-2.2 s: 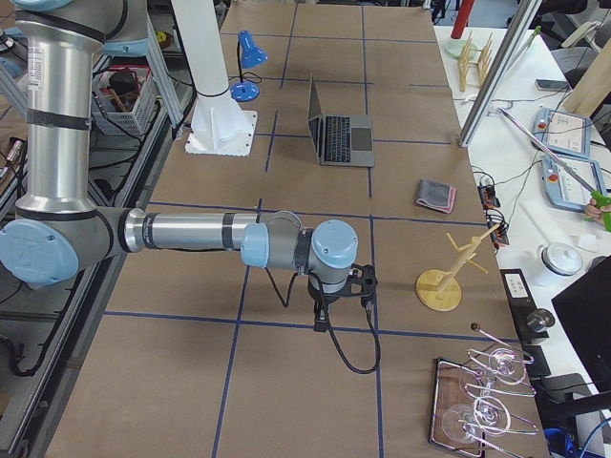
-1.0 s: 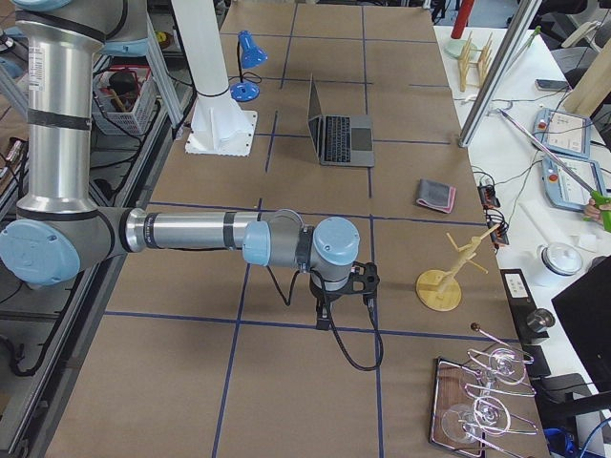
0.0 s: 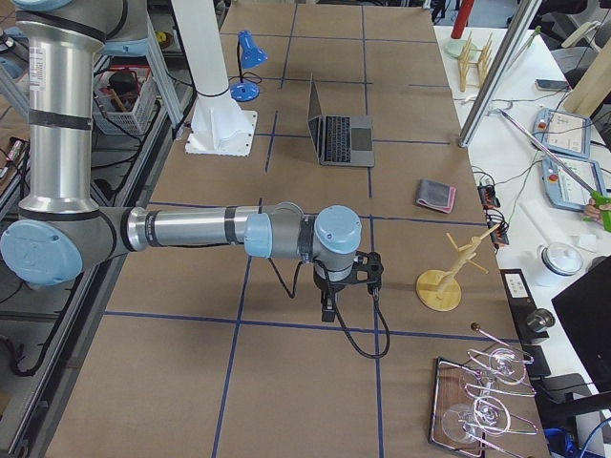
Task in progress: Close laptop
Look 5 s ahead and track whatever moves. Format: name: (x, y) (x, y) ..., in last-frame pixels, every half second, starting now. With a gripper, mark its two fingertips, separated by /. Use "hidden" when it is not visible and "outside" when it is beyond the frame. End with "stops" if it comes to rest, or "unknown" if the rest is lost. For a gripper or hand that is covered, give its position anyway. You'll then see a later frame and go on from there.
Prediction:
robot's left gripper: outside outside (351, 1)/(351, 8) (336, 21)/(339, 25) (316, 46)/(320, 50) (304, 57)/(306, 59) (296, 65)/(296, 65) (297, 76)/(297, 76) (297, 84)/(297, 84) (300, 90)/(300, 90) (306, 90)/(306, 90)
robot's right gripper: (328, 281)/(327, 315) (339, 268)/(340, 301) (338, 265)/(340, 299) (340, 246)/(343, 279) (338, 196)/(338, 226) (316, 156)/(315, 167) (287, 145)/(287, 145) (282, 135)/(282, 135) (284, 136)/(284, 136) (299, 131)/(299, 131) (315, 129)/(315, 129)

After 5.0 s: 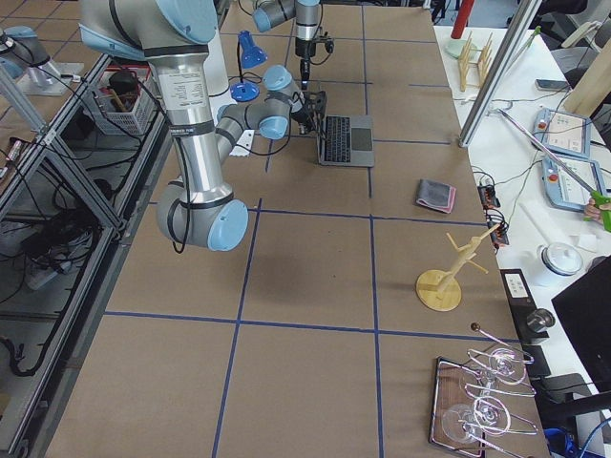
robot's left gripper: (305, 90)/(305, 90) (320, 89)/(320, 89) (336, 94)/(336, 94) (342, 97)/(342, 98) (352, 104)/(352, 104) (355, 107)/(355, 107) (359, 113)/(359, 113) (363, 120)/(363, 120) (363, 122)/(363, 122) (364, 120)/(364, 120) (368, 93)/(373, 100)
robot's right gripper: (314, 129)/(314, 129) (323, 122)/(323, 122) (331, 124)/(331, 124) (344, 130)/(344, 130) (351, 134)/(351, 134) (357, 139)/(357, 139) (363, 137)/(363, 137) (367, 131)/(367, 131) (371, 128)/(371, 128) (374, 128)/(374, 128) (368, 129)/(366, 145)

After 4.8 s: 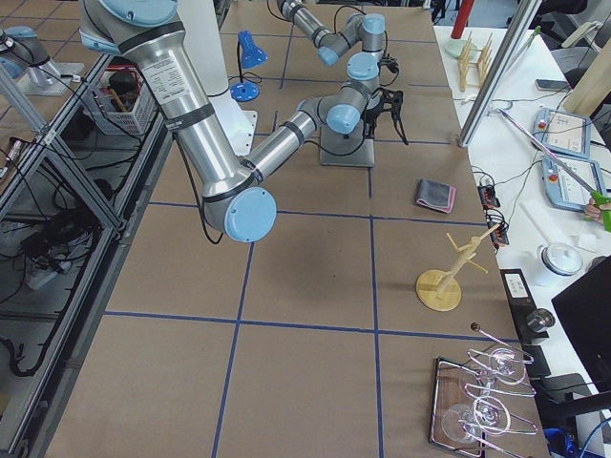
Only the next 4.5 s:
robot's left gripper: (367, 104)/(371, 109) (369, 72)/(375, 80) (369, 35)/(369, 44) (362, 5)/(359, 13) outside/(348, 5) outside stops
robot's right gripper: (373, 128)/(371, 138) (353, 142)/(354, 163) (339, 197)/(347, 221) (330, 252)/(339, 283) (323, 278)/(331, 311) (310, 300)/(314, 334) (311, 304)/(313, 339) (313, 303)/(313, 338) stops

